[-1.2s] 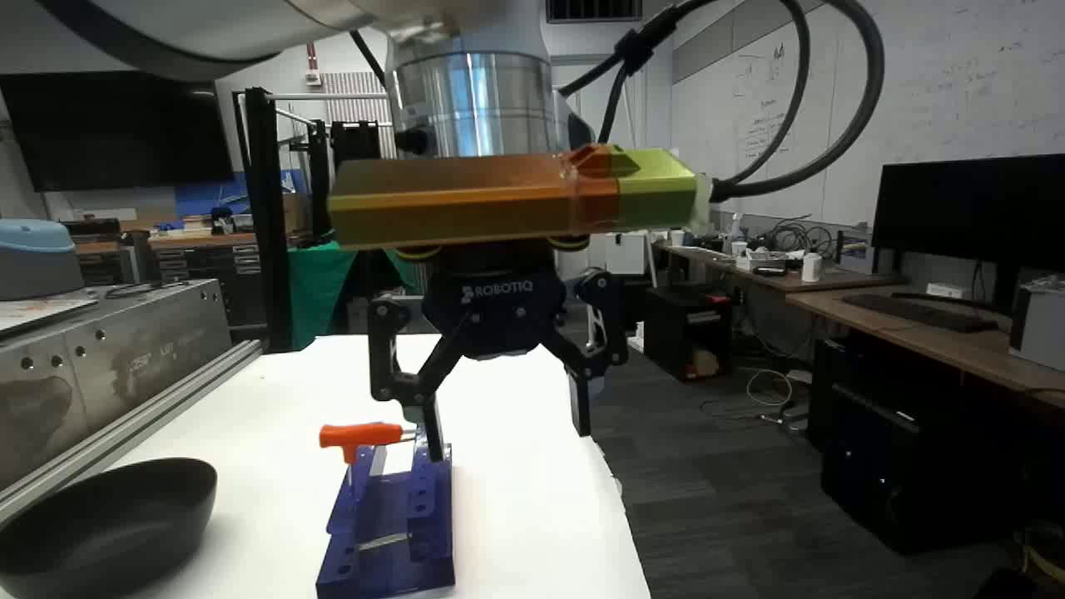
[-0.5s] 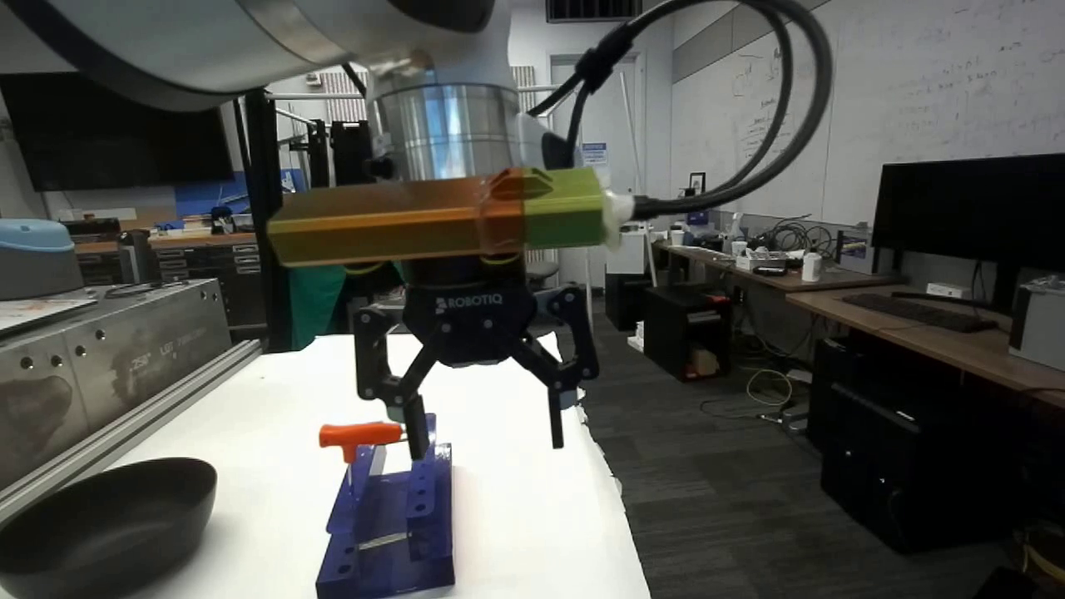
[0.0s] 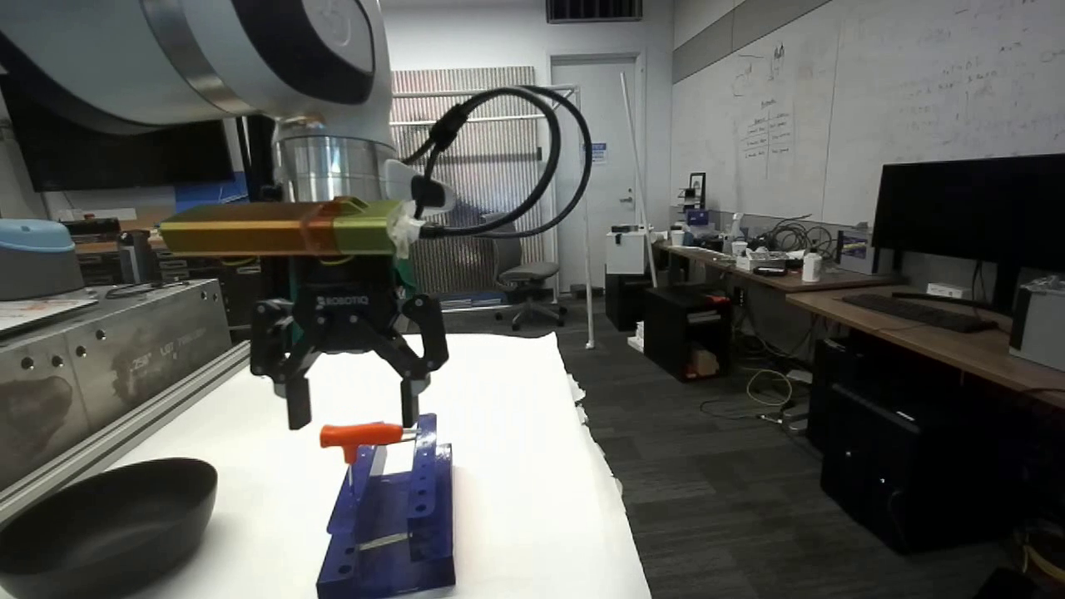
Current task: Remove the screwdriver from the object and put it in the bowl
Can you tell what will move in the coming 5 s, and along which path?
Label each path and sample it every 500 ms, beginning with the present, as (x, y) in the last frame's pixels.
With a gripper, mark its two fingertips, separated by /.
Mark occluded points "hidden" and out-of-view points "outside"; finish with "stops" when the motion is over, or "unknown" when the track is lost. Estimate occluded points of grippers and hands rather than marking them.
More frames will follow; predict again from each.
orange T-handle screwdriver: (358, 444) (358, 444) (358, 444) (358, 444) (352, 452) (327, 417) (300, 377) (259, 350) (183, 387) (158, 451) (145, 485)
gripper: (408, 426)/(306, 428) (377, 426)/(287, 418) (378, 441)/(303, 431) (381, 458)/(316, 450) (362, 465)/(340, 463) (363, 464)/(346, 463) (348, 419)/(328, 422) (274, 334)/(249, 338) (187, 394)/(160, 391) (169, 461)/(145, 457) (144, 515)/(124, 514)

